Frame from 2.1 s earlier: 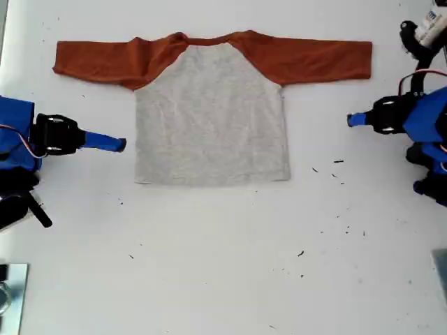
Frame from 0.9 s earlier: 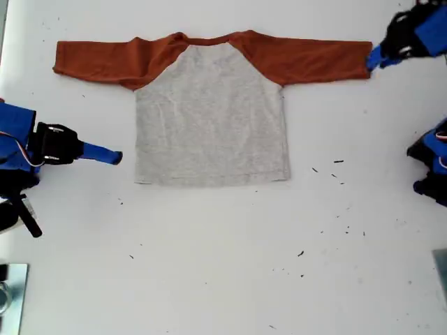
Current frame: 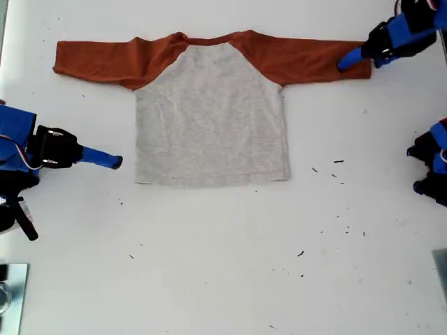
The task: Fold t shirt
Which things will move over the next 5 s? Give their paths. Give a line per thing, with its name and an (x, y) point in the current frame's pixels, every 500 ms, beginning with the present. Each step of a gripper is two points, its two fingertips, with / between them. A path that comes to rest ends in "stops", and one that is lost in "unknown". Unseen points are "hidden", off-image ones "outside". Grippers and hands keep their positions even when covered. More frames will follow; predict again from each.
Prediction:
grey shirt with rust sleeves: (212, 102) (210, 103) (207, 104) (204, 105) (204, 105) (204, 105) (204, 105) (204, 105) (202, 106) (202, 106) (210, 109)
robot's left gripper: (118, 167)/(118, 167) (118, 167)/(118, 167) (118, 167)/(118, 167) (118, 167)/(118, 167) (119, 163)/(119, 163) (99, 104)/(103, 102) (69, 54)/(88, 42) (62, 68)/(80, 53) (81, 85)/(89, 80) (67, 39)/(68, 39) (192, 81)/(193, 81)
robot's right gripper: (370, 57)/(399, 55) (364, 45)/(367, 45) (300, 30)/(303, 29) (226, 105)/(243, 95) (350, 101)/(354, 100) (351, 115)/(354, 115) (349, 114)/(352, 114) stops

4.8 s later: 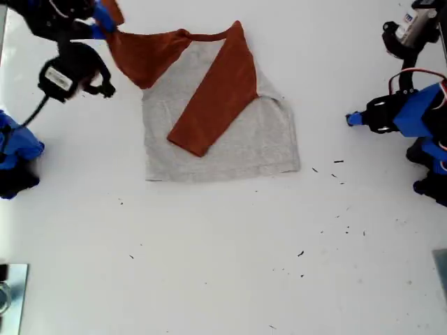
grey shirt with rust sleeves: (206, 107) (216, 112) (222, 114) (222, 114) (222, 114) (222, 114) (222, 113) (229, 136) (229, 137) (219, 110) (211, 87)
robot's left gripper: (117, 38)/(118, 37) (234, 113)/(251, 114) (152, 111)/(155, 111) (114, 128)/(115, 128) (145, 142)/(164, 142) (150, 170)/(172, 172) (155, 170)/(158, 170) (167, 186)/(168, 187) (166, 194)/(167, 194) (147, 74)/(156, 70) (122, 52)/(129, 48)
robot's right gripper: (346, 116)/(349, 115) (346, 116)/(349, 115) (347, 117)/(349, 116) (348, 118)/(351, 118) (319, 107)/(343, 100) (286, 145)/(310, 135) (288, 158)/(297, 155) (286, 176)/(289, 174) (287, 156)/(290, 154) (272, 41)/(288, 42) (331, 11)/(348, 17)

